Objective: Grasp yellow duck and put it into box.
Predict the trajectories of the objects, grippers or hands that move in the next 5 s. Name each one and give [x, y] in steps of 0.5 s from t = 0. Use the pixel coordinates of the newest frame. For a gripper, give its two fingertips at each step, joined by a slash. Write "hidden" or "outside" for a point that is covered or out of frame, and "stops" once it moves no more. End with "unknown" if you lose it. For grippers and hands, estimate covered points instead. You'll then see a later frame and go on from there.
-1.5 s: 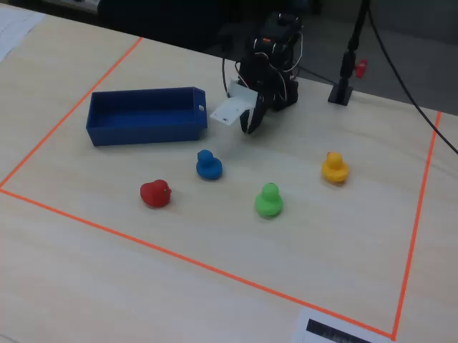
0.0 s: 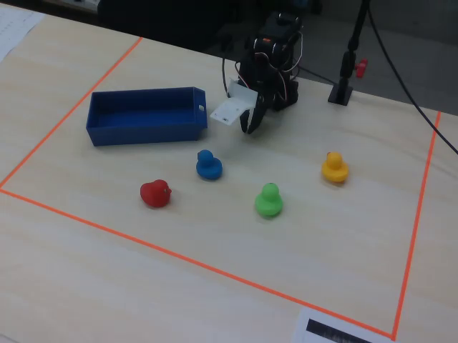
yellow rubber duck: [335, 168] [335, 168] [335, 168] [335, 168] [335, 168] [335, 168] [335, 168] [334, 167] [327, 164] [285, 125] [221, 109]
black robot gripper: [245, 132]/[249, 134] [245, 132]/[249, 134] [240, 115]/[266, 124] [263, 83]/[306, 87] [295, 111]/[338, 113] [319, 137]/[364, 137] [317, 153]/[361, 154] [315, 158]/[352, 161] [317, 157]/[335, 160] [278, 116]/[294, 122] [219, 100]/[231, 109]

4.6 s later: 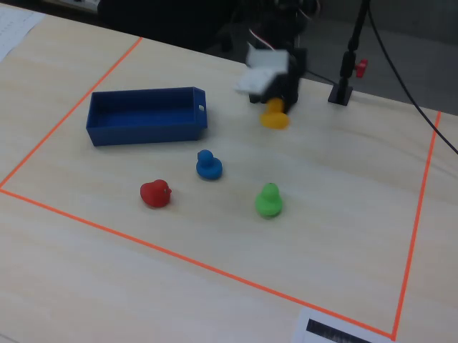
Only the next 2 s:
yellow rubber duck: [275, 115] [208, 107] [140, 99] [141, 117] [143, 119]
black robot gripper: [268, 106]/[284, 113] [207, 99]/[217, 108] [147, 91]/[150, 104] [143, 96]/[148, 106] [220, 113]/[225, 116]

